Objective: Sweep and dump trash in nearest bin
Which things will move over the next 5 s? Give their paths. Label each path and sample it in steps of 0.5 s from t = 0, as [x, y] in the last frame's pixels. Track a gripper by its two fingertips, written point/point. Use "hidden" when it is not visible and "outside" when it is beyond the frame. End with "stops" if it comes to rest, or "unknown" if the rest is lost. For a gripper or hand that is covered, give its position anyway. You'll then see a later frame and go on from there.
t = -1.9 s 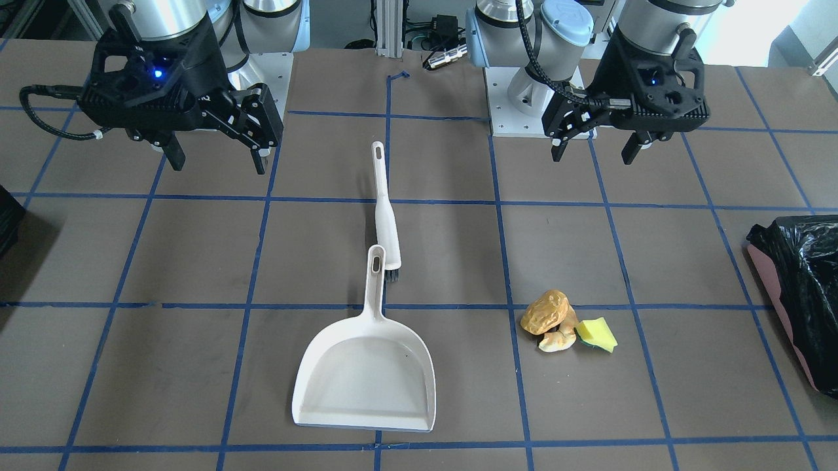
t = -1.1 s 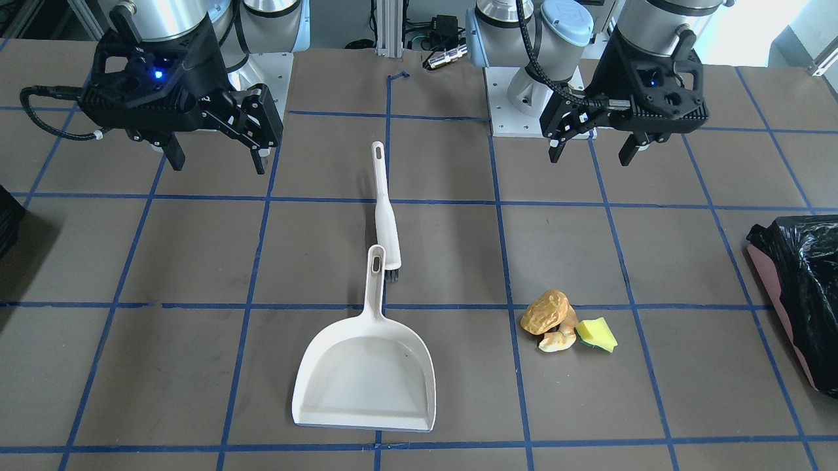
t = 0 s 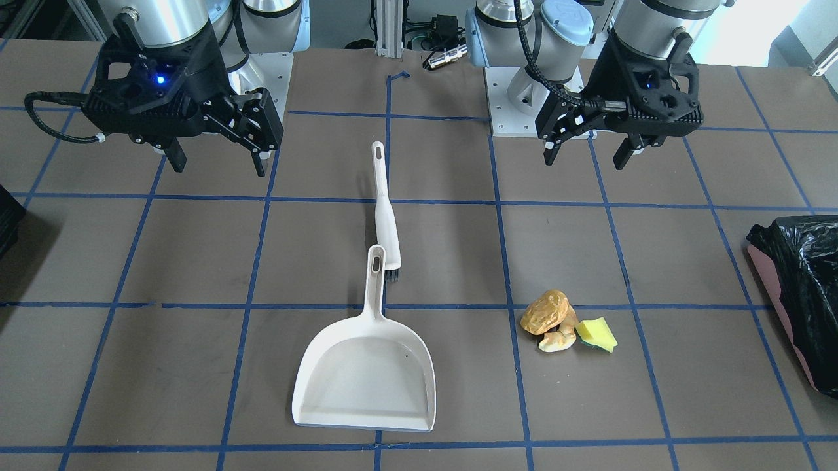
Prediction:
white dustpan: [365, 358] [365, 358] [365, 358] [365, 358] [365, 358] [365, 358] [365, 358] [365, 358] [365, 358] [351, 360] [375, 382]
robot's left gripper: [612, 166]/[549, 162] [615, 172]/[551, 168] [616, 210]/[552, 206] [597, 254]/[531, 248] [517, 287]/[452, 282] [458, 310]/[397, 308] [412, 310]/[356, 305] [403, 298]/[353, 289] [396, 284]/[350, 274] [383, 275]/[364, 271] [384, 280]/[366, 276]
robot's right gripper: [260, 171]/[185, 167] [261, 171]/[185, 166] [265, 170]/[191, 165] [267, 169]/[193, 164] [325, 135]/[258, 133] [373, 105]/[316, 107] [375, 119]/[325, 123] [385, 142]/[339, 148] [399, 157]/[355, 161] [396, 161]/[357, 164] [399, 161]/[362, 164]

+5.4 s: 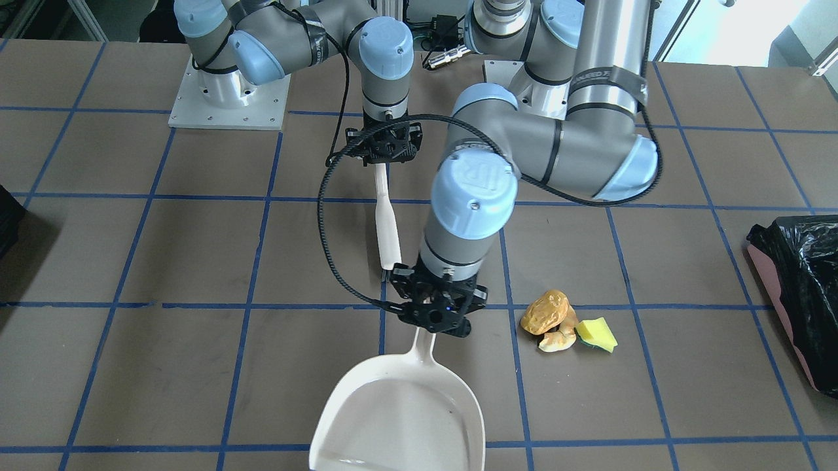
white dustpan: [401, 403] [537, 398] [617, 384] [661, 363] [699, 344] [683, 340] [677, 338] [676, 338] [679, 338] stops
white hand brush: [385, 213] [385, 213] [382, 211] [377, 207] [377, 203] [414, 209] [447, 220] [470, 229] [487, 238] [503, 247] [512, 253]
robot's left gripper: [436, 310]/[417, 305] [572, 315]/[551, 307] [706, 289]/[686, 278] [776, 289]/[760, 272] [800, 312]/[788, 295] [782, 342]/[776, 324] [764, 350]/[760, 332] [759, 352]/[755, 335] [760, 353]/[756, 336] [772, 352]/[767, 335] [774, 351]/[770, 333]
robot's right gripper: [400, 161]/[365, 163] [397, 161]/[367, 163] [387, 162]/[375, 163] [389, 158]/[377, 157] [415, 158]/[404, 153] [463, 172]/[453, 165] [504, 192]/[496, 182] [527, 206]/[519, 196] [544, 215]/[537, 205] [554, 214]/[545, 204] [561, 213]/[552, 205]

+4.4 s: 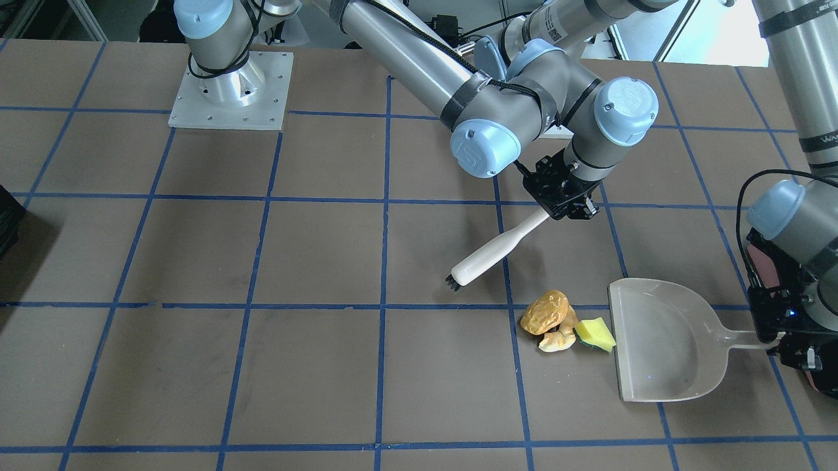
white hand brush: [501, 246] [511, 252] [522, 261] [536, 271] [563, 285] [590, 299] [596, 303] [593, 305] [581, 308] [529, 306] [445, 254]
brown potato-like lump: [545, 311] [545, 311] [545, 311] [553, 314] [588, 324] [623, 335] [636, 340] [641, 343] [644, 345] [645, 344] [660, 332]
small pale croissant: [560, 334] [560, 334] [560, 334] [569, 334] [605, 337] [642, 341] [655, 338] [658, 334] [661, 331] [661, 330] [671, 317]
yellow-green sponge piece: [597, 334] [597, 334] [597, 334] [604, 332] [637, 327] [669, 321] [682, 322] [686, 326] [690, 330] [691, 328] [701, 314]
robot's right gripper: [553, 214]/[545, 204] [560, 213]/[550, 204] [569, 219]/[559, 211] [576, 229]/[565, 221] [580, 229]/[568, 224] [586, 231]/[573, 230] [607, 232]/[594, 234] [606, 234]/[592, 237] [575, 237]/[562, 238] [530, 235]/[515, 235] [438, 189]/[424, 189]

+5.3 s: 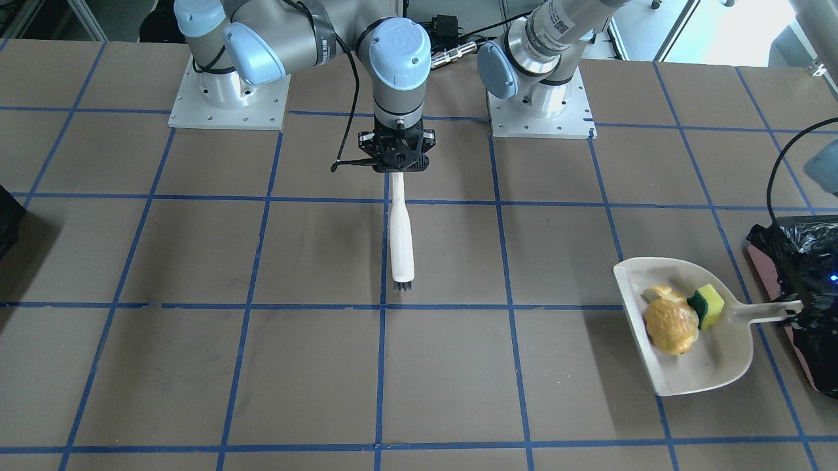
white dustpan: [695, 323] [759, 284] [823, 244] hidden hidden hidden hidden hidden hidden hidden [788, 369]
white hand brush: [399, 225] [391, 219] [382, 212] stops
brown potato-like lump: [669, 326] hidden hidden hidden hidden hidden [832, 304] [829, 297] stops
robot's left gripper: [780, 323]/[772, 306] outside outside outside outside outside outside outside outside outside outside
robot's right gripper: [403, 165]/[390, 165] [384, 155]/[372, 156] [386, 157]/[374, 156] [388, 159]/[376, 159] [391, 164]/[375, 163] [401, 169]/[370, 167] [416, 158]/[376, 156] [417, 104]/[366, 102] [364, 112]/[304, 113] [256, 116]/[186, 117] [239, 114]/[167, 114]

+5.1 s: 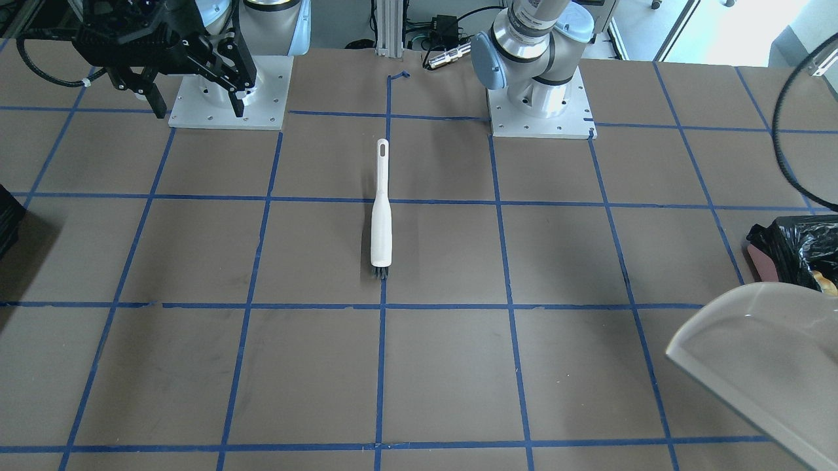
white dustpan: [788, 369] [643, 374] [502, 377] [423, 356] [385, 350] [369, 352] stops
robot's left gripper: outside [700, 291]/[674, 281] [535, 273]/[514, 267] [450, 255]/[431, 250] [416, 253]/[398, 249] [401, 257]/[384, 254] [394, 272]/[377, 269] [394, 274]/[377, 271] [394, 274]/[377, 272] [388, 272]/[371, 270] [399, 270]/[352, 267]

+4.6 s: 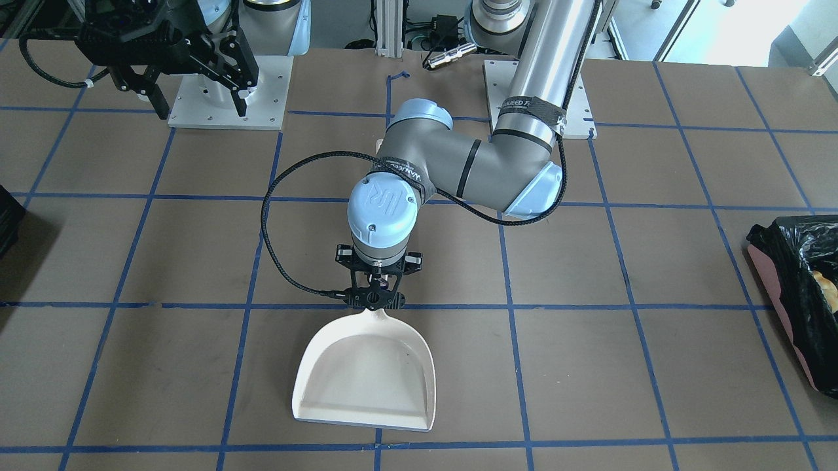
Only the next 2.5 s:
robot's left gripper: [387, 271]/[369, 269] [401, 270]/[351, 266] [482, 283]/[425, 279] [594, 247]/[529, 248] [625, 188]/[560, 190] [618, 163]/[555, 162]

